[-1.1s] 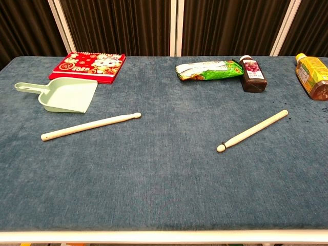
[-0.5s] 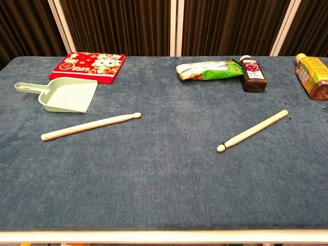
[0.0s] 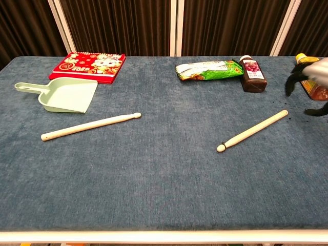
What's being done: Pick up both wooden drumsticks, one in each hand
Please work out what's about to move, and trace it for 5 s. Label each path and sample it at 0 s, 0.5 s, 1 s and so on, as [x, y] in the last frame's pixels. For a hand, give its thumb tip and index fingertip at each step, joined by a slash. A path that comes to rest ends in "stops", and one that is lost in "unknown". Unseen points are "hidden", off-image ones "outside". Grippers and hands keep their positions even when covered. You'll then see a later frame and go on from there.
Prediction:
wooden drumstick with black band: [253, 131] [253, 131] [252, 131] [253, 122] [262, 82] [320, 6] [319, 23] [318, 32] [319, 38] [317, 48] [268, 68]
plain wooden drumstick: [91, 126] [91, 126] [91, 126] [91, 126] [91, 126] [91, 126] [91, 126] [91, 126] [92, 125] [97, 113] [130, 79]
left robot hand: outside outside outside outside outside [50, 120]/[56, 100] [61, 136]/[67, 121] [61, 138]/[65, 127] [65, 137]/[67, 128] [68, 128]/[70, 119] [95, 107]/[96, 97]
right robot hand: [305, 112]/[288, 95] [279, 121]/[268, 111] [275, 123]/[268, 117] [278, 117]/[271, 111] [301, 89]/[285, 76] outside outside outside outside outside [258, 108]/[255, 95]

